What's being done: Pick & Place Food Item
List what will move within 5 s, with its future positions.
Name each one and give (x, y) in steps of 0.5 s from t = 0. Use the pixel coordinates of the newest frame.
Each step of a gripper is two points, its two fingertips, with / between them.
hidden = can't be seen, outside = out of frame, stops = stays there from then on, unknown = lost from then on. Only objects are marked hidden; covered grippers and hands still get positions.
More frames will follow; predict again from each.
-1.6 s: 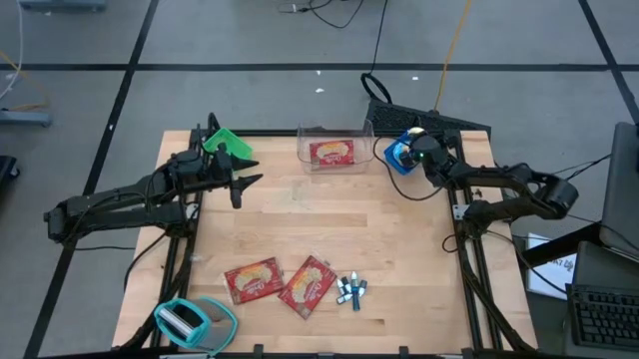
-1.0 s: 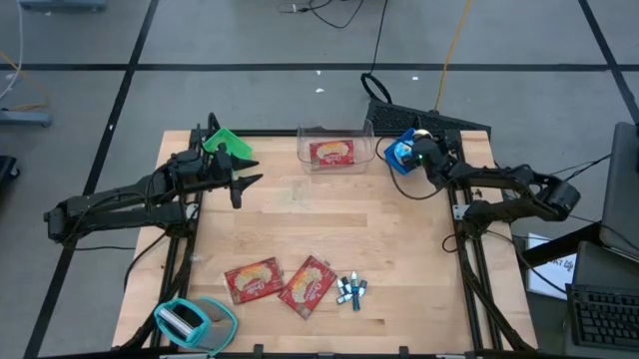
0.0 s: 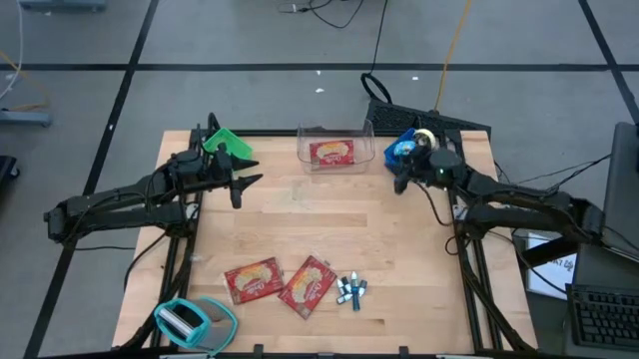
red snack packet: (254, 280) (254, 280) (254, 280) (254, 280) (254, 280) (254, 280) (254, 280) (254, 280) (254, 280) (255, 280) (270, 274)
robot's left gripper: (259, 164)/(263, 175) (259, 164)/(263, 175) (259, 164)/(263, 175) (259, 164)/(263, 175) (259, 164)/(263, 175) (261, 163)/(264, 173) (255, 217)/(256, 229) (228, 267)/(230, 279) (234, 266)/(237, 277) (227, 279)/(229, 291) (248, 281)/(249, 293)
robot's right gripper: (385, 163)/(391, 157) (372, 213)/(372, 201) (353, 237)/(353, 226) (328, 260)/(328, 250) (343, 257)/(342, 246) (362, 248)/(360, 236) (371, 243)/(368, 230) stops

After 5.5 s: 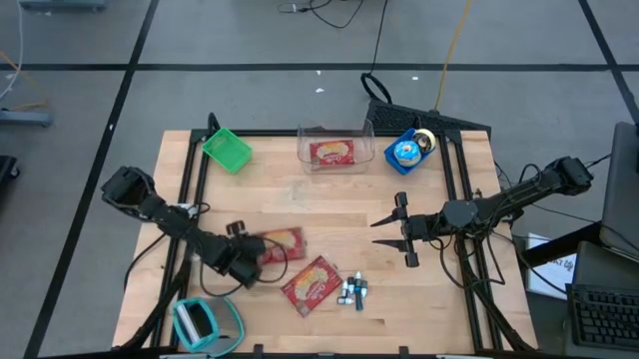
red snack packet: (278, 246) (271, 230) (271, 230) (268, 230) (273, 230) (284, 231) (289, 224) (292, 217) (304, 227) (315, 235) (318, 234)
robot's left gripper: (248, 239)/(251, 251) (245, 228)/(250, 239) (241, 228)/(247, 236) (241, 223)/(248, 230) (250, 225)/(250, 225) (255, 222)/(255, 222) (279, 214)/(279, 214) (294, 214)/(294, 214) (308, 220)/(308, 220) (312, 222)/(312, 222) (314, 220)/(314, 220)
robot's right gripper: (373, 241)/(371, 227) (373, 241)/(371, 227) (373, 241)/(371, 227) (371, 235)/(369, 222) (370, 233)/(369, 220) (370, 233)/(369, 220) (366, 232)/(365, 219) (344, 216)/(346, 203) (320, 228)/(319, 209) (320, 226)/(318, 209) (320, 226)/(319, 215)

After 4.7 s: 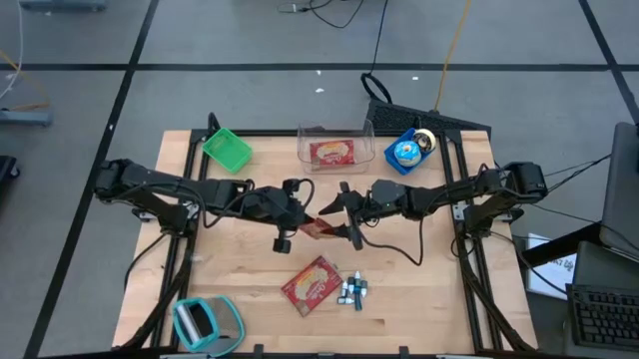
red snack packet: (318, 228) (317, 235) (315, 229) (319, 205) (337, 147) (337, 139) (332, 144) (327, 149) stops
robot's left gripper: (313, 220)/(313, 220) (314, 220)/(314, 220) (317, 207)/(317, 209) (296, 192)/(296, 192) (285, 194)/(285, 195) (289, 194)/(289, 196) (289, 190)/(289, 192) (289, 190)/(289, 192) (289, 190)/(289, 192) (290, 189)/(290, 191) (289, 185)/(289, 187)
robot's right gripper: (321, 229)/(318, 213) (320, 223)/(319, 218) (319, 226)/(319, 226) (325, 192)/(325, 192) (344, 133)/(344, 133) (339, 143)/(339, 143) (332, 152)/(332, 150) (325, 150)/(328, 139) (331, 170)/(334, 157) (355, 215)/(355, 201) (372, 238)/(367, 224)

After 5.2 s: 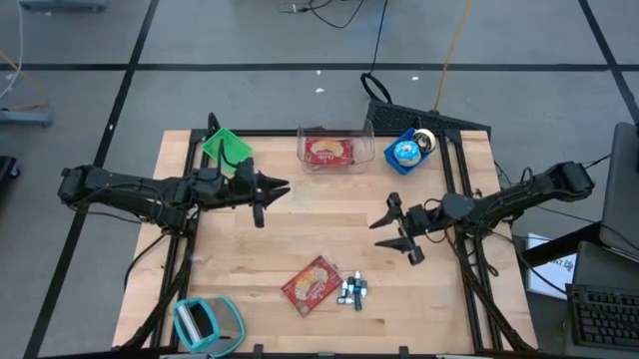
red snack packet: (312, 285) (312, 285) (312, 285) (308, 279) (301, 263) (299, 255) (299, 255) (299, 255) (300, 255) (301, 254) (292, 247)
robot's left gripper: (289, 183)/(291, 189) (301, 250)/(299, 264) (300, 277)/(297, 288) (297, 275)/(294, 285) (287, 241)/(287, 251) (268, 240)/(269, 250) (276, 248)/(273, 258) (274, 247)/(269, 256) (278, 244)/(273, 252) (277, 250)/(277, 251) (291, 237)/(291, 237)

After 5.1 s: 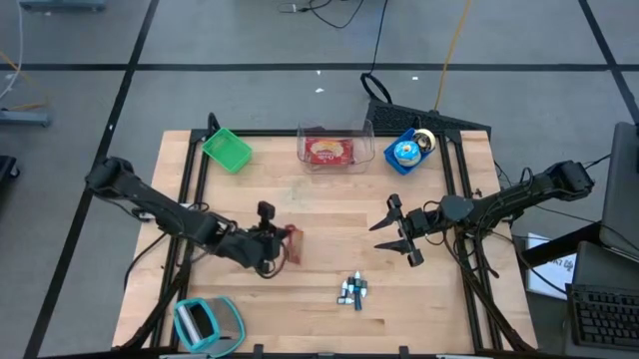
red snack packet: (290, 245) (300, 255) (310, 265) (318, 273) (318, 273) (318, 273) (316, 273) (316, 264) (316, 225) (322, 172) (326, 142)
robot's left gripper: (291, 231)/(291, 231) (295, 224)/(295, 224) (303, 241)/(303, 241) (319, 257)/(319, 257) (319, 257)/(319, 257) (319, 256)/(319, 256) (320, 251)/(320, 253) (315, 225)/(314, 243) (293, 200)/(293, 217) stops
robot's right gripper: (375, 246)/(370, 231) (374, 246)/(369, 232) (365, 233)/(364, 218) (347, 248)/(341, 234) (327, 263)/(318, 247) (320, 263)/(313, 252) (321, 263)/(320, 263) (321, 264)/(320, 264) (319, 213)/(319, 213) (325, 150)/(325, 149) (334, 126)/(334, 125)

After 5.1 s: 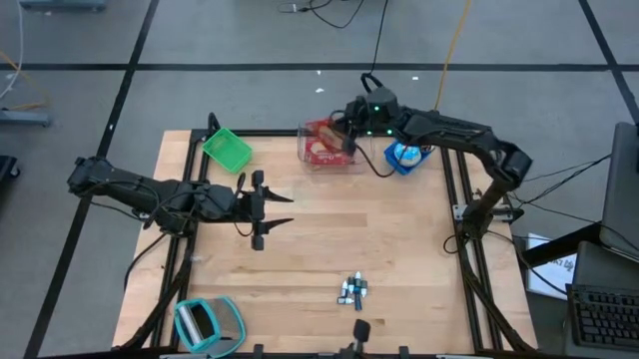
red snack packet: (326, 137) (316, 137) (316, 141) (327, 140) (342, 137) (344, 140) (339, 148) (342, 150) (344, 149) (338, 149) (336, 150)
robot's right gripper: (329, 126)/(329, 125) (315, 124)/(315, 124) (320, 130)/(320, 130) (332, 133)/(333, 133) (340, 133)/(340, 133) (348, 141)/(349, 141) (339, 155)/(347, 149) (342, 166)/(348, 159) (353, 154)/(360, 149) (345, 156)/(351, 151) (360, 167)/(363, 159)

